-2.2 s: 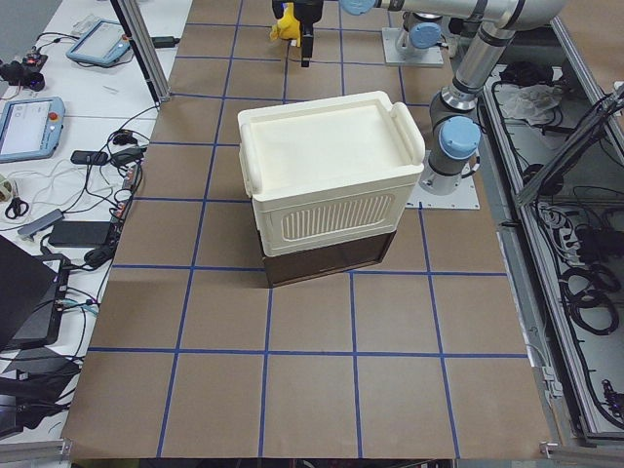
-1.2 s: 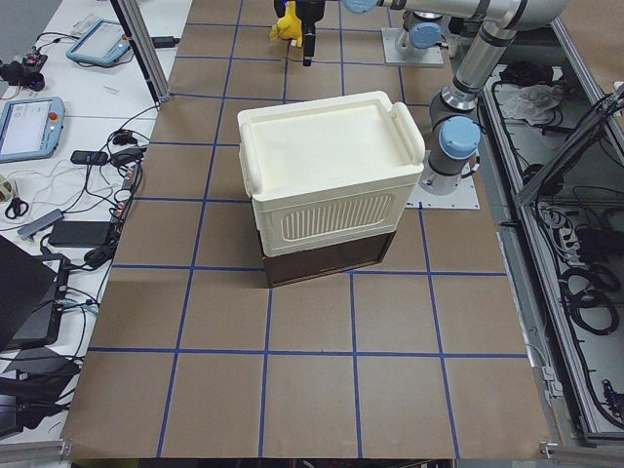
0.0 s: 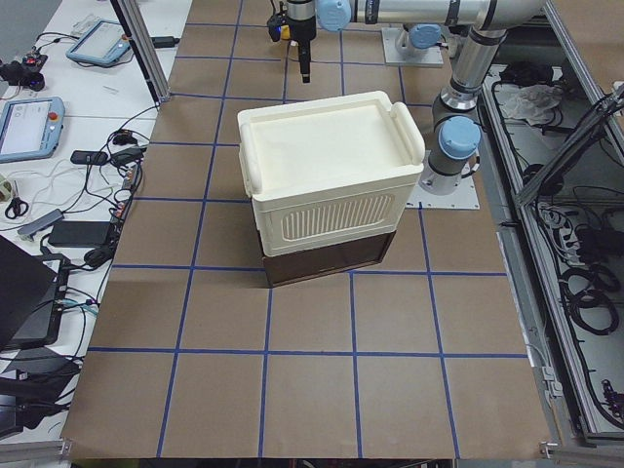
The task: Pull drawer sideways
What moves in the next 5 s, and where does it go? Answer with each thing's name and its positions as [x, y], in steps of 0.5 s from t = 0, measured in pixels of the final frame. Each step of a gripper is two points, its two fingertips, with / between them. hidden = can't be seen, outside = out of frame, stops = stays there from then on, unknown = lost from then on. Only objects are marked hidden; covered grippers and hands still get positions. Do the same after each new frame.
black robot gripper: [306, 83]/[306, 76] [302, 117]/[302, 110] [299, 140]/[299, 132] [297, 161]/[297, 153] [297, 166]/[297, 158] [296, 169]/[296, 162] [295, 172]/[295, 165] [295, 171]/[295, 167] [295, 171]/[295, 168] [296, 169]/[296, 166] [297, 166]/[297, 163]

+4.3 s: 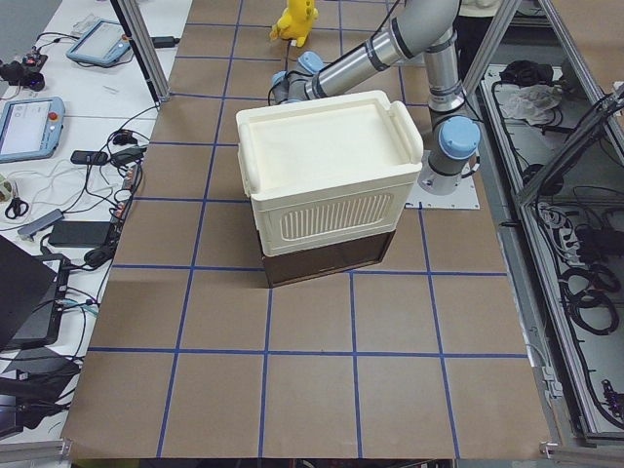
black robot gripper: [295, 171]/[295, 168] [296, 167]/[296, 164] [297, 164]/[297, 161] [298, 160]/[298, 157] [299, 157]/[299, 154] [300, 153]/[300, 150] [300, 151]/[300, 148] [300, 149]/[300, 146] [301, 148]/[301, 145] [302, 147]/[302, 141] [303, 146]/[303, 138]

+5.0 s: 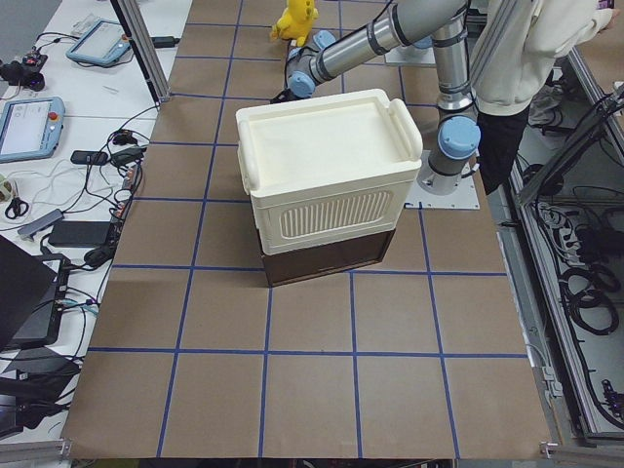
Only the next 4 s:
black robot gripper: [303, 146]/[303, 138] [304, 134]/[304, 126] [304, 122]/[304, 115] [307, 106]/[307, 98] [315, 75]/[316, 68] [309, 66]/[310, 59] [306, 61]/[307, 55] stops

